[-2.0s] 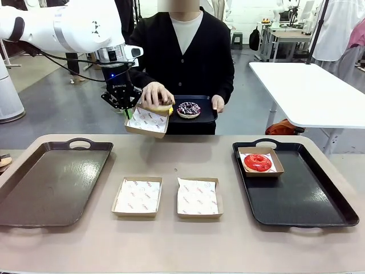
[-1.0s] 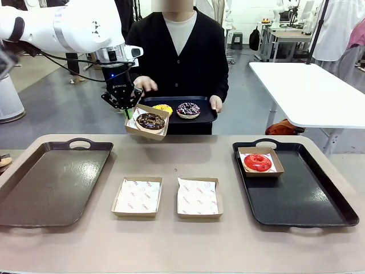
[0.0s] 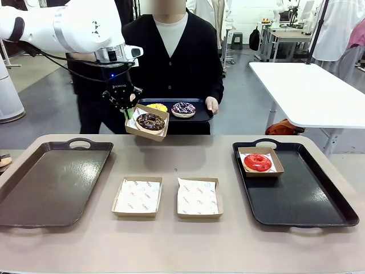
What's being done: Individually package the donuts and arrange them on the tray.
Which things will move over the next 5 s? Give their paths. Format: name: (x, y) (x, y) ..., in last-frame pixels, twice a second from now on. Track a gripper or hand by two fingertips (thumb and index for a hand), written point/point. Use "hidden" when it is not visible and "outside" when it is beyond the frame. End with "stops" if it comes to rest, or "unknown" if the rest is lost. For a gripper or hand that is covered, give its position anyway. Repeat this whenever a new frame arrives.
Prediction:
chocolate donut with nut topping: (150, 123) (138, 117) (103, 124) (84, 143) (84, 151) (86, 153) (86, 153) (85, 155) (84, 158) stops
dark donut with white drizzle: (183, 110) (186, 108) (191, 109) stops
yellow glazed donut: (156, 110) (159, 108) (163, 108) stops
paper-lined cardboard box: (147, 122) (133, 115) (97, 123) (78, 141) (78, 149) (80, 151) (80, 151) (79, 153) (78, 156) stops
small black serving tray: (171, 110) (174, 109) (178, 109) stops
hand on the left: (135, 97)/(132, 104) (140, 99)/(135, 106) (141, 107)/(136, 110) stops
hand on the right: (210, 109)/(214, 112) (213, 108)/(217, 111) (218, 108)/(222, 112) stops
robot's left gripper: (129, 119)/(129, 119) (112, 111)/(112, 111) (69, 119)/(68, 119) (54, 138)/(54, 138) (60, 147)/(60, 147) (62, 149)/(62, 149) (62, 149)/(62, 149) (62, 150)/(62, 150) (61, 154)/(60, 154) stops
robot's right gripper: outside (349, 133)/(345, 107) (308, 132)/(289, 114) (268, 147)/(243, 137) (259, 156)/(233, 149) (256, 159)/(231, 151) (257, 159)/(231, 152) (250, 161)/(224, 156) (246, 174)/(219, 171) (238, 186)/(211, 184) (237, 194)/(209, 192)

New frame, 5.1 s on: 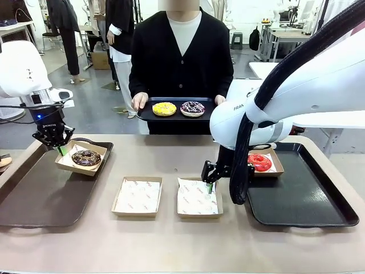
dark donut with white drizzle: (192, 109) (192, 109) (192, 108) (192, 108) (192, 108) (191, 108) (191, 108) (190, 108) (190, 107) (189, 102) (186, 88)
paper-lined cardboard box: (200, 197) (200, 197) (200, 197) (201, 197) (204, 198) (209, 175) (214, 146) (209, 132) (204, 127) stops
hand on the left: (142, 108)/(137, 110) (142, 107)/(137, 110) (142, 107)/(137, 110) (142, 107)/(137, 110) (141, 107)/(136, 110) (141, 107)/(136, 110) (141, 106)/(136, 110) (151, 99)/(147, 105) (184, 96)/(178, 101) (202, 101)/(197, 104) (200, 85)/(194, 88)
robot's left gripper: (63, 155)/(63, 155) (67, 151)/(67, 151) (73, 150)/(65, 151) (77, 150)/(62, 151) (80, 146)/(57, 148) (82, 141)/(59, 146) (50, 129)/(37, 145) (10, 113)/(12, 139) (4, 110)/(9, 138) (6, 112)/(9, 140) (9, 112)/(12, 139)
robot's right gripper: (237, 194)/(209, 193) (236, 197)/(209, 195) (224, 199)/(219, 199) (222, 199)/(222, 199) (222, 199)/(222, 199) (224, 187)/(224, 187) (235, 143)/(235, 143) (228, 129)/(228, 129) (223, 124)/(223, 124) stops

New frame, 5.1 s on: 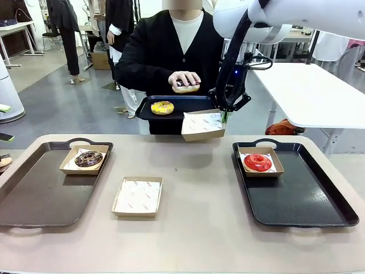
dark donut with white drizzle: (186, 86) (192, 102) (197, 118) (201, 127) (201, 127) (203, 125) (233, 122) (271, 139) (288, 159) (293, 170) (293, 169)
yellow glazed donut: (162, 108) (162, 108) (162, 109) (161, 109) (154, 109) (154, 109) (158, 108) (163, 108) stops
paper-lined cardboard box: (204, 125) (203, 126) (203, 126) (203, 127) (203, 127) (206, 124) (237, 121) (276, 137) (294, 156) (299, 166) (299, 165)
small black serving tray: (177, 108) (177, 108) (177, 109) (176, 109) (170, 110) (169, 109) (173, 108) (178, 108) stops
hand on the left: (200, 82)/(194, 84) (192, 88)/(186, 92) (184, 93)/(179, 99) (150, 102)/(146, 109) (131, 106)/(127, 111) (130, 107)/(126, 110) (134, 106)/(130, 109) (139, 106)/(135, 109) stops
hand on the right: (217, 106)/(221, 110) (217, 107)/(221, 110) (217, 107)/(221, 111) (216, 108)/(220, 111) (209, 108)/(214, 112) (208, 107)/(213, 111) (213, 106)/(217, 110) (218, 107)/(222, 111) stops
robot's left gripper: (9, 112)/(12, 139) (8, 112)/(12, 139) (8, 112)/(12, 139) (8, 112)/(12, 139) (8, 112)/(12, 139) (9, 112)/(12, 139) (40, 101)/(29, 123) (82, 121)/(59, 132) (111, 148)/(83, 150) (121, 169)/(93, 168) (129, 183)/(103, 183)
robot's right gripper: (223, 123)/(223, 123) (223, 123)/(223, 123) (223, 123)/(223, 123) (223, 123)/(223, 123) (223, 123)/(223, 123) (223, 123)/(223, 123) (258, 111)/(258, 111) (305, 135)/(305, 135) (318, 159)/(318, 159) stops

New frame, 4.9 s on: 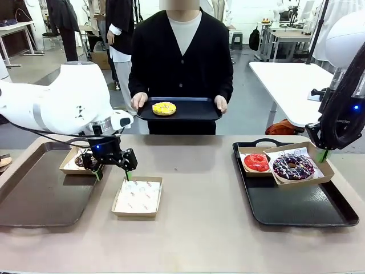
dark donut with white drizzle: (293, 169) (293, 169) (294, 170) (294, 171) (303, 182) (304, 184) (304, 187) (304, 188) (304, 190) (304, 194) (305, 195)
paper-lined cardboard box: (299, 165) (299, 165) (299, 166) (300, 167) (309, 178) (309, 181) (309, 183) (310, 185) (309, 187) (309, 191) (310, 192)
robot's left gripper: (129, 180)/(102, 180) (129, 185)/(103, 185) (129, 184)/(103, 184) (129, 185)/(103, 184) (131, 187)/(105, 186) (134, 193)/(107, 192) (128, 194)/(117, 193) (128, 194)/(116, 193) (122, 193)/(122, 193) stops
robot's right gripper: (319, 162)/(319, 162) (319, 162)/(319, 162) (319, 162)/(319, 162) (321, 164)/(320, 164) (329, 175)/(329, 175) (329, 179)/(329, 179) (329, 182)/(328, 182) (329, 183)/(328, 183) (329, 186)/(329, 186) (328, 189)/(328, 189) (329, 189)/(329, 189)

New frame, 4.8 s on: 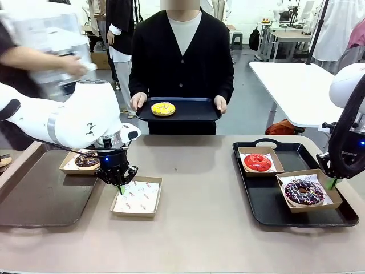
dark donut with white drizzle: (304, 194) (306, 197) (307, 200) stops
yellow glazed donut: (163, 109) (163, 109) (163, 109) (164, 109) (164, 108) (164, 108) (164, 108) (164, 108) (164, 110) (166, 104) (160, 101)
paper-lined cardboard box: (309, 191) (310, 194) (311, 197) stops
paper-lined cardboard box: (137, 196) (137, 196) (137, 196) (137, 196) (131, 187) (127, 168) (128, 147) (135, 132) (140, 127) stops
hand on the left: (140, 107)/(136, 110) (140, 107)/(136, 110) (140, 107)/(136, 110) (141, 106)/(136, 109) (141, 106)/(136, 109) (141, 106)/(137, 109) (139, 104)/(136, 109) (154, 92)/(149, 99) (171, 106)/(165, 110) (177, 103)/(171, 106) (174, 100)/(168, 101)
robot's left gripper: (122, 193)/(122, 193) (122, 192)/(122, 192) (122, 192)/(122, 192) (122, 192)/(122, 192) (116, 184)/(116, 184) (109, 163)/(109, 163) (111, 141)/(110, 141) (118, 127)/(118, 127) (124, 124)/(123, 124) stops
robot's right gripper: (328, 189)/(328, 189) (334, 190)/(325, 189) (338, 191)/(321, 188) (350, 183)/(319, 178) (353, 175)/(325, 163) (361, 164)/(345, 142) outside outside outside stops

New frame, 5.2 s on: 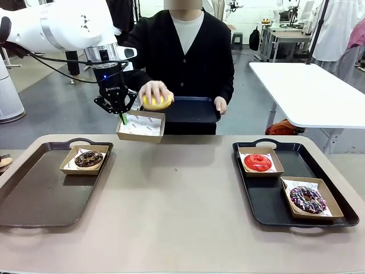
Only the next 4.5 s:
yellow glazed donut: (157, 101) (143, 124) (143, 127) (143, 127) (143, 127) (138, 126) (107, 131) (64, 144) (43, 158) (35, 163)
paper-lined cardboard box: (141, 126) (141, 127) (141, 128) (141, 128) (141, 128) (134, 128) (99, 131) (54, 144) (34, 158) (27, 163)
small black serving tray: (179, 110) (180, 110) (177, 110) (172, 112) (168, 111) (175, 110) (202, 104) (240, 97) (270, 95) (295, 98)
hand on the left: (173, 99)/(166, 100) (163, 124)/(151, 130) (158, 110)/(148, 117) (134, 106)/(128, 108) (128, 104)/(125, 108) (135, 105)/(131, 110) (167, 106)/(164, 110) (216, 103)/(215, 108) (265, 105)/(260, 108) (303, 108)/(297, 113)
hand on the right: (218, 110)/(222, 113) (220, 110)/(223, 113) (216, 110)/(220, 113) (212, 111)/(216, 115) (208, 110)/(212, 113) (213, 107)/(218, 111) (230, 96)/(236, 100) (249, 85)/(257, 87) (266, 83)/(270, 83) (279, 86)/(278, 86)
robot's left gripper: (125, 124)/(124, 124) (125, 124)/(124, 124) (125, 124)/(124, 124) (125, 124)/(124, 124) (125, 124)/(124, 124) (124, 124)/(124, 124) (83, 123)/(82, 123) (36, 138)/(36, 139) (12, 153)/(12, 153) (10, 157)/(9, 157)

